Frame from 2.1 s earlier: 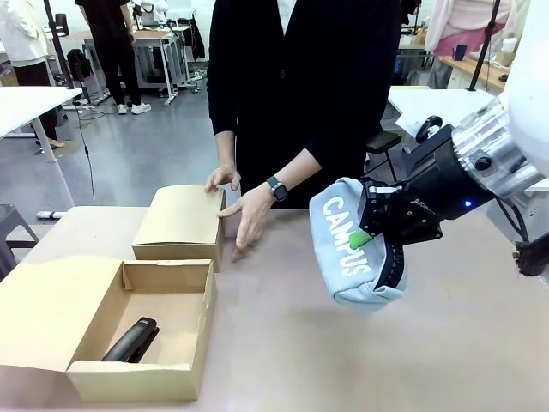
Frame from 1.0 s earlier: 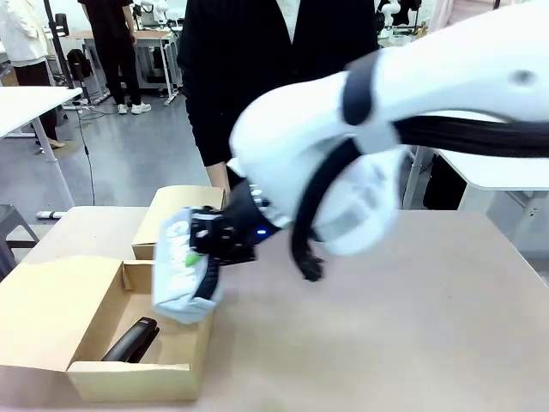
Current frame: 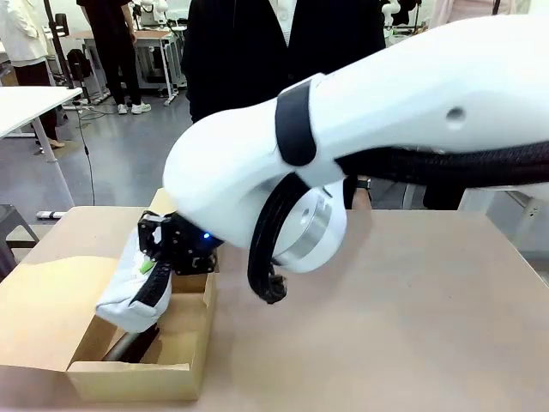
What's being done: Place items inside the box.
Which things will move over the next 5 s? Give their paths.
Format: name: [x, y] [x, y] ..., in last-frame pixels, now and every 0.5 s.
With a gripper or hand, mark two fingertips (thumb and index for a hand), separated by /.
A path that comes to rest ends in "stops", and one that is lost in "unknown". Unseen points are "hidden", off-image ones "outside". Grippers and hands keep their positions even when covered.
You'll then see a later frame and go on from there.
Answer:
light blue CAMPUS pencil case: [137, 279] [122, 309] [128, 316] [131, 323] [132, 323] [133, 322] [134, 321] [136, 320] [152, 319] [168, 318] [169, 318]
hand on the left: outside outside outside [269, 209]/[262, 222] [262, 209]/[257, 222] [258, 211]/[252, 224] [257, 212]/[251, 225] outside outside [256, 214]/[250, 227] [257, 214]/[251, 227]
robot's right gripper: [148, 271]/[145, 269] [135, 296]/[131, 294] [139, 305]/[136, 304] [142, 318]/[139, 317] [144, 317]/[141, 316] [158, 321]/[130, 309] [161, 319]/[121, 300] [155, 315]/[110, 291] [189, 295]/[139, 265] [223, 251]/[190, 192] [244, 258]/[222, 199]

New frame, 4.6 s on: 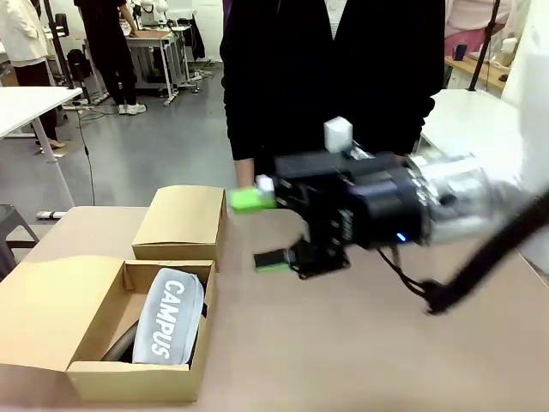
robot's right gripper: [239, 256]/[215, 197] [244, 258]/[222, 199] [244, 258]/[222, 199] [261, 270]/[247, 213] [381, 241]/[376, 182] outside outside outside stops

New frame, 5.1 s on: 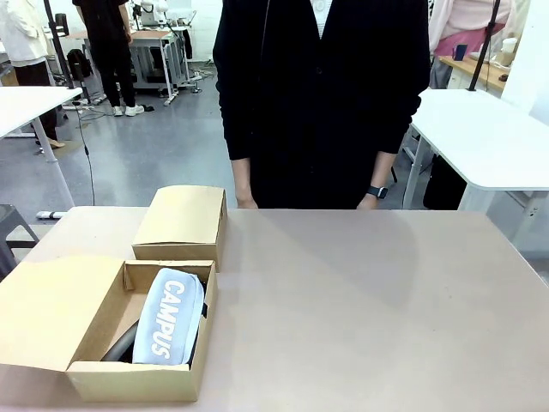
cardboard box with hinged lid: [108, 326] [108, 326] [108, 326] [108, 326] [108, 326] [108, 324] [107, 320] [106, 312] [117, 311] [136, 317] [145, 324]
hand on the right: [355, 212]/[361, 225] [355, 212]/[361, 225] [355, 212]/[361, 225] [356, 213]/[362, 226] [357, 212]/[363, 225] [357, 212]/[363, 225] [358, 212]/[364, 225] [359, 213]/[365, 225] [361, 213]/[367, 226] [364, 214]/[370, 226] [368, 214]/[374, 227]
robot's left gripper: outside outside outside outside [1, 333]/[14, 295] [14, 328]/[30, 290] [12, 313]/[30, 275] [31, 289]/[46, 252] [62, 263]/[80, 231] [93, 250]/[111, 221] [151, 264]/[166, 233]

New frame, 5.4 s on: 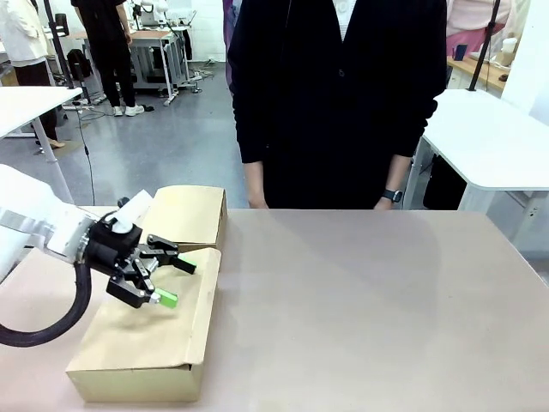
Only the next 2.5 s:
robot's left gripper: [180, 303]/[199, 271] [188, 321]/[207, 287] [179, 274]/[190, 245] [150, 254]/[162, 233] [150, 254]/[162, 233] [135, 249]/[147, 236]

